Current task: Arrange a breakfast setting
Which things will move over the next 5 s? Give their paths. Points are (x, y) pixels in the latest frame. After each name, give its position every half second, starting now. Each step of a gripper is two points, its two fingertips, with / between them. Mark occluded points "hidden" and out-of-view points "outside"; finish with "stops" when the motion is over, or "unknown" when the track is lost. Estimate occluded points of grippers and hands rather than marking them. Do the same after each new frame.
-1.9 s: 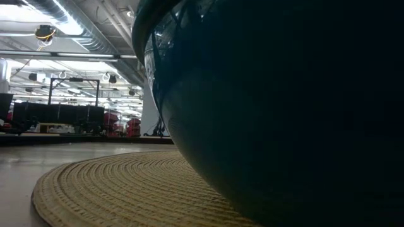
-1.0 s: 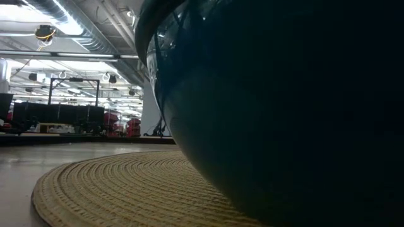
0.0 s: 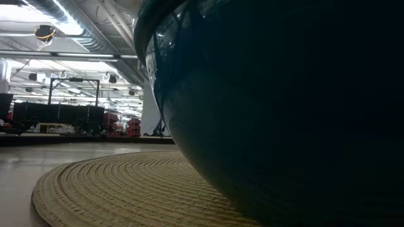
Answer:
cereal box: (148, 0) (142, 0) (136, 3) (119, 18) (114, 25) (114, 23) (123, 23) (147, 26) (165, 42) (176, 77) (180, 96)
left gripper: outside outside outside (70, 18)/(76, 30) (75, 36)/(80, 47) (86, 42)/(86, 52) (104, 44)/(101, 54) (132, 41)/(128, 50) (154, 55)/(148, 61) (167, 93)/(160, 95) (177, 119)/(169, 119)

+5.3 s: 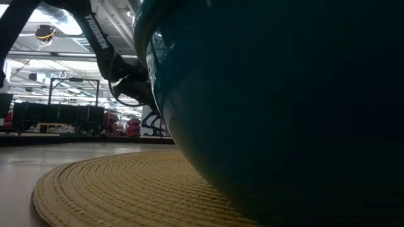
left gripper: (182, 128)/(174, 128) (181, 130)/(172, 130) (181, 133)/(168, 134) (188, 137)/(157, 140) (189, 137)/(146, 142) (194, 126)/(158, 134) (192, 83)/(162, 96) outside outside outside outside

